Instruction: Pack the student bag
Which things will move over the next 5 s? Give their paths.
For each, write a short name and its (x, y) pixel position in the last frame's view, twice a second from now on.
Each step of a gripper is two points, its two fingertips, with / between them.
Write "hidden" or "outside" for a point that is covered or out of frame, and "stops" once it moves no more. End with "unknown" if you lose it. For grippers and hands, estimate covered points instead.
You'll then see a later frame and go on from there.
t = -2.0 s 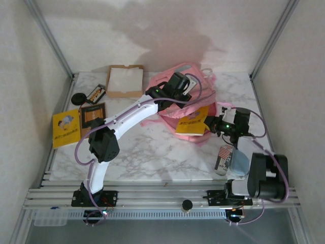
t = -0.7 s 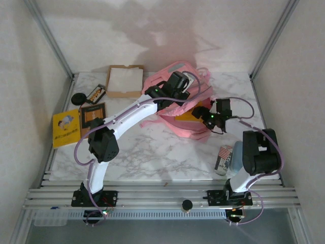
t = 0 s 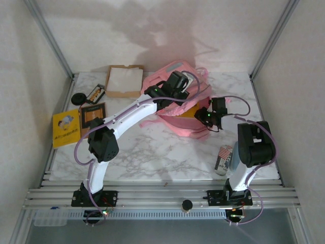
yellow illustrated book: (186, 103) (184, 102) (184, 103) (182, 102) (180, 101) (179, 100) (178, 98) hidden hidden hidden hidden
robot's left gripper: (181, 91)/(181, 91) (178, 89)/(179, 89) (178, 89)/(178, 89) (177, 88)/(177, 88) (177, 88)/(177, 88) (177, 88)/(178, 88) (177, 88)/(178, 88) (177, 88)/(177, 88) (177, 88)/(177, 88) (177, 90)/(177, 90) (148, 98)/(158, 99)
robot's right gripper: (196, 116)/(198, 117) (191, 115)/(191, 115) (197, 109)/(197, 109) (194, 104)/(200, 108) (187, 110)/(195, 119) (188, 107)/(193, 116) (189, 106)/(190, 107) (192, 108)/(192, 108) (189, 96)/(193, 99) (201, 99)/(210, 104) (187, 101)/(199, 105)

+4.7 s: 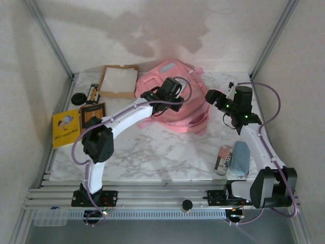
brown and black book: (94, 121) (94, 121) (94, 121) (94, 121) (97, 123) (103, 131) (105, 133) (106, 134) (110, 134) (113, 133) (136, 114)
robot's left gripper: (176, 99)/(181, 101) (114, 96)/(124, 92) (87, 105)/(98, 98) (80, 109)/(92, 101) (86, 112)/(96, 104) (100, 116)/(110, 108) (93, 123)/(105, 113) (94, 129)/(105, 120) (97, 133)/(107, 124) (100, 135)/(111, 125) (105, 119)/(115, 108)
robot's right gripper: (207, 94)/(218, 100) (165, 113)/(178, 116) (134, 127)/(146, 127) (134, 127)/(146, 128) (132, 128)/(145, 129) (118, 132)/(129, 134) (116, 130)/(124, 133) (114, 130)/(121, 132) (120, 128)/(123, 129) (123, 125)/(123, 126) (144, 104)/(144, 104)

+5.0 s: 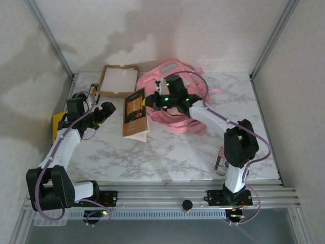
brown and black book: (136, 114) (145, 108) (154, 101) (161, 98) (167, 95) (173, 93) (188, 93) (217, 95) (228, 96) (227, 97) (226, 103)
robot's left gripper: (105, 119)/(114, 108) (133, 114)/(140, 108) (145, 110)/(151, 106) (153, 106)/(154, 105) (162, 103)/(162, 102) (168, 101)/(169, 100) (168, 98)/(174, 97) (176, 108)/(187, 116) (180, 104)/(191, 114) (184, 107)/(187, 110) (183, 103)/(183, 103)
robot's right gripper: (143, 104)/(144, 104) (161, 92)/(161, 93) (165, 90)/(165, 90) (172, 91)/(172, 91) (178, 96)/(182, 104) (180, 98)/(181, 102) (198, 97)/(199, 99) (228, 101)/(229, 103) (229, 101)/(230, 103) (229, 103)/(229, 104) (228, 108)/(229, 110)

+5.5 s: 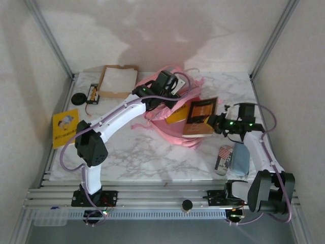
brown and black book: (201, 118) (191, 115) (182, 112) hidden hidden hidden hidden hidden hidden hidden hidden
yellow illustrated book: (67, 128) (67, 128) (67, 128) (67, 128) (67, 128) (67, 128) (67, 128) (67, 128) (67, 128) (68, 128) (73, 126)
robot's left gripper: (174, 95)/(174, 95) (173, 97)/(173, 97) (172, 97)/(173, 97) (173, 97)/(174, 97) (174, 97)/(175, 97) (143, 91)/(154, 93) (82, 123)/(96, 118) (75, 128)/(87, 124) (75, 126)/(83, 123) (76, 126)/(79, 125) (78, 125)/(79, 124)
robot's right gripper: (205, 122)/(206, 123) (182, 115)/(183, 117) (188, 110)/(197, 116) (181, 123)/(191, 130) (181, 113)/(190, 117) (199, 109)/(211, 113) (156, 122)/(169, 122) (146, 124)/(159, 124) (143, 122)/(156, 122) stops

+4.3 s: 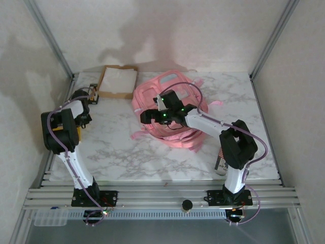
yellow illustrated book: (67, 128) (71, 127) (76, 126) (119, 128) (132, 132) (131, 132) (127, 132) (122, 132) (121, 132) (121, 133) (119, 131)
small black rectangular pack with cord: (93, 94) (93, 94) (93, 94) (97, 107) stops
round black case: hidden hidden (79, 99) (59, 118) (59, 121) stops
robot's left gripper: (75, 127)/(81, 125) (78, 125)/(78, 125) (89, 123)/(89, 122) (135, 124)/(135, 124) (125, 115)/(131, 110) (112, 137)/(119, 130) (105, 142)/(112, 134) (106, 143)/(113, 136) stops
robot's right gripper: (142, 120)/(155, 121) (142, 121)/(156, 121) (142, 121)/(156, 122) (146, 123)/(160, 124) (144, 128)/(159, 129) (137, 142)/(152, 141) (124, 146)/(140, 143) (125, 140)/(138, 139) (124, 141)/(136, 140) (123, 143)/(133, 142) (122, 138)/(128, 138)

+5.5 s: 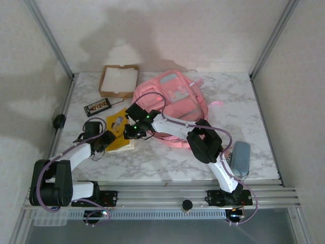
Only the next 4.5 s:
yellow illustrated book: (118, 131) (119, 125) (126, 106) (135, 97) (154, 98) (178, 95) (202, 92) (224, 95) (228, 99) (227, 99)
robot's left gripper: (106, 144)/(112, 138) (97, 138)/(108, 127) (113, 117)/(119, 106) (129, 106)/(129, 104) (149, 103)/(149, 102) (161, 99)/(161, 98) (163, 100)/(171, 97) (182, 122)/(192, 131) (184, 119)/(190, 125) (186, 123)/(191, 128)
robot's right gripper: (126, 138)/(128, 138) (124, 129)/(125, 129) (134, 109)/(134, 109) (148, 108)/(148, 108) (163, 101)/(170, 107) (175, 97)/(177, 100) (197, 99)/(197, 100) (230, 104)/(231, 105) (230, 105)/(231, 106) (229, 107)/(230, 108)

